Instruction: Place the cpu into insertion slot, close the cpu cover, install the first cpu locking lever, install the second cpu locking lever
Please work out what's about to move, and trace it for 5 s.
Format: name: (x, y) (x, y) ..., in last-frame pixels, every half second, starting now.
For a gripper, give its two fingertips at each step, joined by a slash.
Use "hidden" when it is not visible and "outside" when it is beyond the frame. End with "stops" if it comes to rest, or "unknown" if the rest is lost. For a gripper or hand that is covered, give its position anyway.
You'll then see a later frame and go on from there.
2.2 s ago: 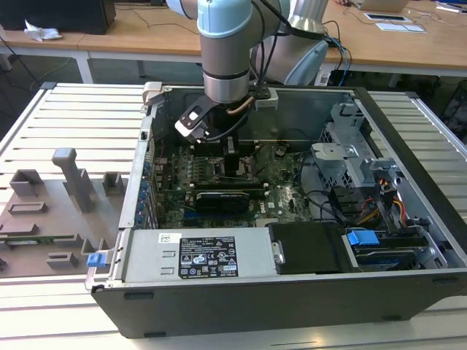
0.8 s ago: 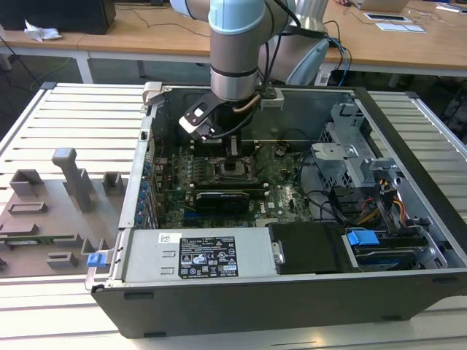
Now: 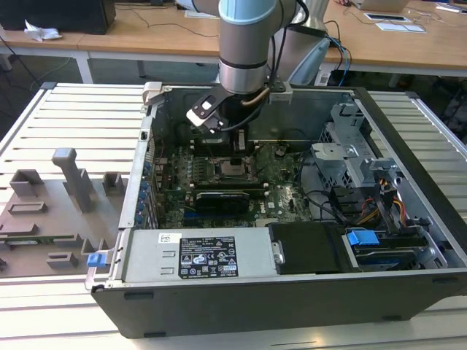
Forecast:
gripper: (236, 165)/(236, 165) (236, 158)/(236, 158) (237, 152)/(237, 152) (238, 147)/(238, 146) (238, 144)/(238, 143) (239, 137)/(239, 137) (239, 132)/(239, 132) (240, 125)/(240, 125) stops

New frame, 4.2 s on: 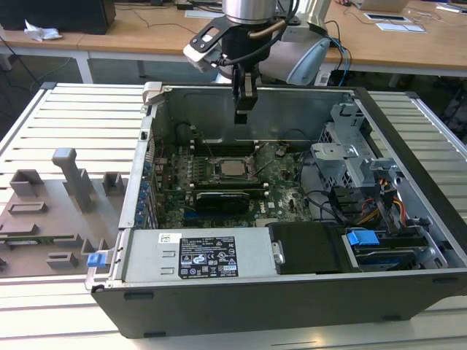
gripper: (240, 123)/(240, 123) (240, 123)/(240, 123) (243, 123)/(243, 123) (251, 123)/(251, 123) (261, 123)/(261, 123) (266, 123)/(266, 123) (270, 123)/(270, 123) (280, 123)/(280, 123) (285, 123)/(285, 123) (285, 126)/(285, 126) (284, 130)/(284, 129)

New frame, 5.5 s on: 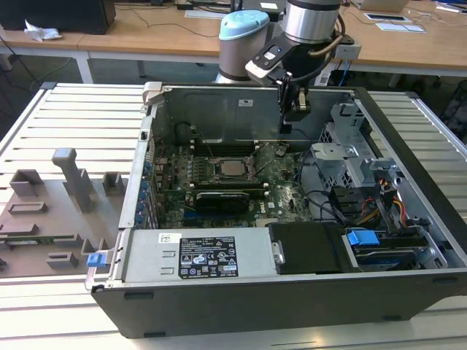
gripper: (284, 132)/(284, 132) (283, 134)/(283, 134) (283, 136)/(283, 136) (282, 138)/(282, 138) (282, 141)/(282, 140) (281, 142)/(281, 142) (281, 145)/(281, 144) (279, 145)/(279, 145) (280, 147)/(280, 147) (279, 151)/(279, 151) (276, 152)/(276, 152)

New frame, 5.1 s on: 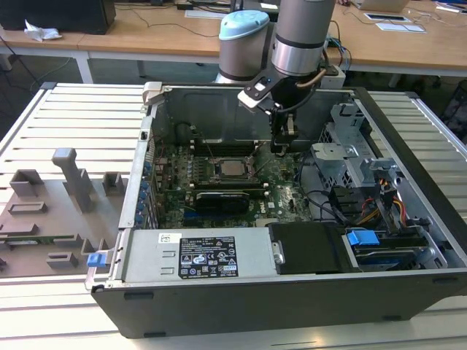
metal CPU socket cover: (260, 157) (256, 156) (253, 156) (252, 156) (250, 156) (250, 156) (248, 157) (243, 161) (233, 167) stops
gripper: (275, 152)/(275, 152) (271, 152)/(270, 152) (267, 152)/(267, 152) (265, 152)/(265, 152) (263, 152)/(263, 152) (262, 152)/(262, 152) (260, 152)/(260, 152) (259, 152)/(259, 152) (258, 152)/(258, 152) (255, 152)/(255, 152) (251, 152)/(251, 152)

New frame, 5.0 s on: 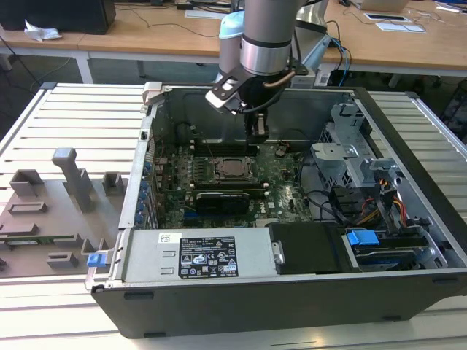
gripper: (251, 152)/(251, 152) (249, 152)/(249, 152) (247, 153)/(247, 152) (244, 153)/(244, 152) (240, 153)/(240, 153) (238, 153)/(238, 153) (236, 154)/(236, 154) (233, 157)/(233, 157) (232, 159)/(232, 158) (232, 156)/(232, 156) (233, 145)/(233, 145)

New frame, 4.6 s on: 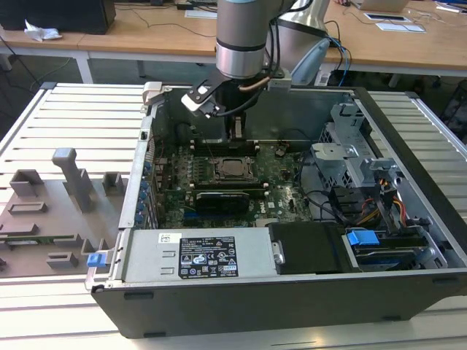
gripper: (232, 154)/(232, 154) (233, 145)/(233, 145) stops

